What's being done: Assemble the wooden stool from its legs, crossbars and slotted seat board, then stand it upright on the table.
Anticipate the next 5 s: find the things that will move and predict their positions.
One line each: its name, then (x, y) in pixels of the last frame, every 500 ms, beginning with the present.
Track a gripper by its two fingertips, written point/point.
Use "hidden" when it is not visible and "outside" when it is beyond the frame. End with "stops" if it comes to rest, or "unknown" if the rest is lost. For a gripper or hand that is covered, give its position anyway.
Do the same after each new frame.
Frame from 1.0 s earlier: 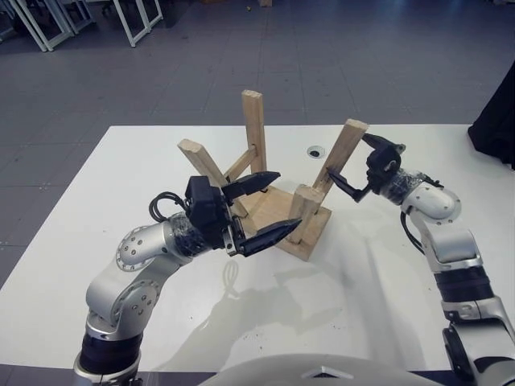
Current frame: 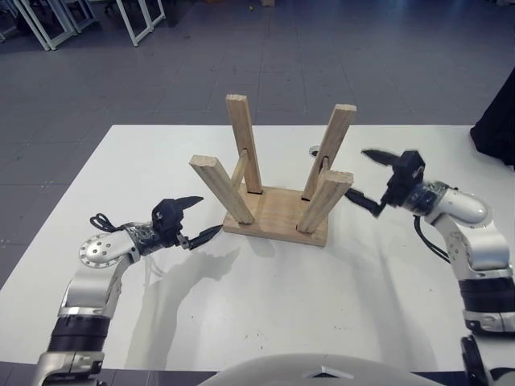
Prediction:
wooden stool: (274, 187) (276, 189) (279, 192) (300, 237) (306, 255) (316, 239) (321, 236) (322, 235) (321, 235) (314, 236) (310, 249)
left gripper: (204, 198)/(223, 226) (227, 207)/(241, 230) (240, 222)/(249, 238) (253, 261)/(258, 275) (246, 276)/(255, 284) (216, 271)/(226, 278) (243, 281)/(260, 303) (254, 270)/(269, 297) (261, 276)/(273, 302) (264, 279)/(275, 299) (248, 288)/(261, 299)
right gripper: (361, 151)/(342, 190) (337, 210)/(326, 239) (317, 221)/(309, 238) (341, 256)/(336, 272) (351, 259)/(346, 265) (361, 236)/(356, 238) (389, 211)/(385, 220) (395, 220)/(393, 253) (378, 254)/(378, 288) (375, 259)/(377, 280) (393, 265)/(398, 281)

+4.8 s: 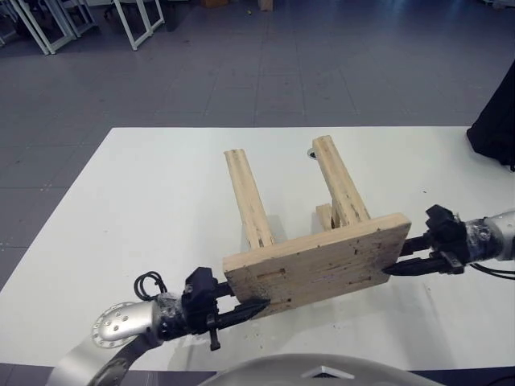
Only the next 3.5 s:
wooden stool: (308, 237) (312, 267) (304, 248) (286, 217) (278, 193) (278, 177) (290, 175) (301, 172)
left gripper: (259, 283)/(270, 302) (232, 296)/(247, 296) (223, 261)/(232, 253) (206, 210)/(211, 198) (202, 192)/(205, 179) (190, 179)/(198, 168) (165, 174)/(188, 169) (140, 169)/(178, 170)
right gripper: (378, 253)/(381, 271) (415, 283)/(422, 295) (408, 261)/(413, 265) (366, 257)/(364, 257) (357, 201)/(357, 192) (365, 162)/(363, 150) (400, 152)/(389, 142) (434, 142)/(415, 134)

